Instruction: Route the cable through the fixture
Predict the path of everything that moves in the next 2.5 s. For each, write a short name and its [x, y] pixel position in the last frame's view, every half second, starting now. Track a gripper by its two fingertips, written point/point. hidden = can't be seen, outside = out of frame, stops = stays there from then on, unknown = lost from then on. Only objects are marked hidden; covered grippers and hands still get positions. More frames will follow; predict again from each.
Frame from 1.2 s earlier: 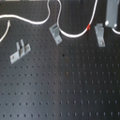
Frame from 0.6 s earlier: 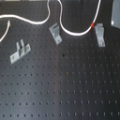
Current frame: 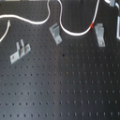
white cable with red tape: [61, 20] [61, 20] [62, 21] [63, 21] stops
robot gripper: [112, 6]/[112, 4] [108, 13]/[108, 10] [102, 18]/[103, 15] [97, 22]/[98, 20] [96, 26]/[96, 23] [94, 29]/[95, 26]

